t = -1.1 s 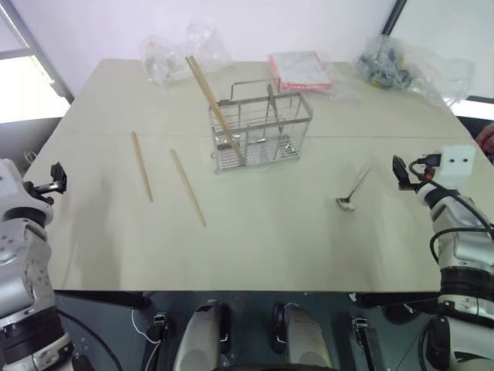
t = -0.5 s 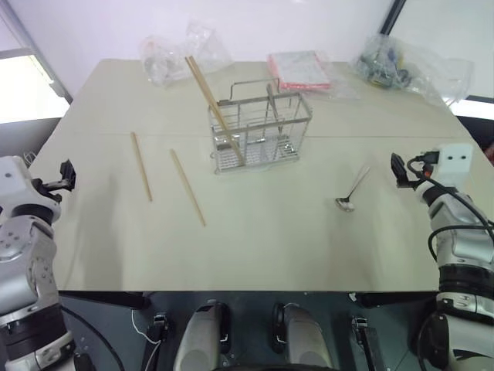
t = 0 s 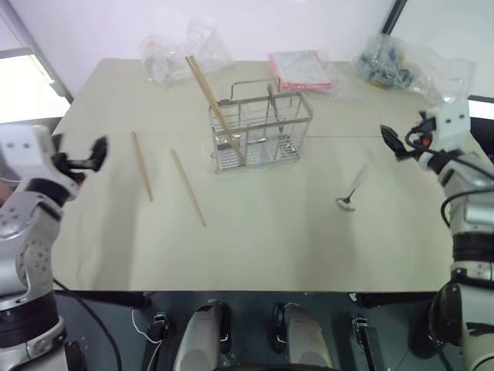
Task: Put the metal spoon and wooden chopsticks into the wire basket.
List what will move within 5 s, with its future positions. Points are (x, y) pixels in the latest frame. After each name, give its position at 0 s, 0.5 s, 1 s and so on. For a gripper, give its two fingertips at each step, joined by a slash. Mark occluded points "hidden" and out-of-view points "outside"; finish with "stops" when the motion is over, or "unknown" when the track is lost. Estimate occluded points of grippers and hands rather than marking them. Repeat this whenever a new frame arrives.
metal spoon: (354, 189) (349, 188) (347, 188) (334, 191) (304, 106) (283, 77) (276, 115) stops
wooden chopstick: (142, 167) hidden (134, 170) (129, 173) (131, 172) (135, 170) stops
wooden chopstick: (188, 188) (184, 189) (182, 189) (176, 192) (178, 191) (181, 190) (181, 190) (182, 190) stops
left gripper: (104, 137)/(60, 134) (230, 172)/(206, 141) (239, 169)/(215, 138) (237, 162)/(210, 131) (225, 132)/(195, 104) (220, 110)/(187, 83) (212, 99)/(176, 74) (145, 110)/(107, 102) (132, 136)/(98, 135) (140, 148)/(116, 148) (133, 155)/(124, 155)
right gripper: (381, 125)/(421, 113) (341, 152)/(354, 187) (332, 179)/(360, 197) (328, 190)/(336, 197) (305, 80)/(308, 84) (284, 43)/(291, 42) (278, 85)/(292, 78) (301, 101)/(304, 88) (308, 132)/(305, 113) (311, 135)/(311, 117) (315, 131)/(317, 115)

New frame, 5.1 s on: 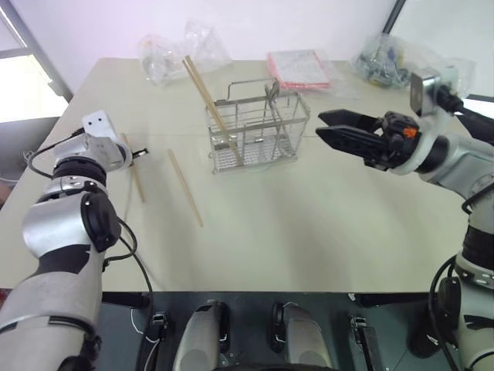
wooden chopstick: (134, 168) (136, 45) (216, 29) (233, 69) (238, 111) (239, 111) (242, 112) (244, 112) (244, 111) stops
wooden chopstick: (185, 188) (186, 188) (186, 188) (187, 188) (186, 188) (187, 187) (190, 186) (181, 175) (175, 108) (213, 49) (233, 86)
left gripper: (132, 156)/(126, 157) (119, 5)/(113, 5) (214, 11)/(208, 11) (239, 51)/(226, 49) (249, 24)/(205, 20) (211, 105)/(177, 106) (187, 156)/(167, 160) (171, 149)/(165, 151) (152, 132)/(146, 134) outside (254, 15)/(224, 15)
right gripper: (316, 131)/(318, 115) (326, 131)/(330, 117) (336, 127)/(341, 115) (341, 122)/(348, 112) (340, 121)/(346, 111) (331, 131)/(337, 120) (326, 138)/(331, 125) (327, 138)/(332, 125) (329, 135)/(334, 122) (333, 132)/(338, 119) (335, 130)/(342, 118)

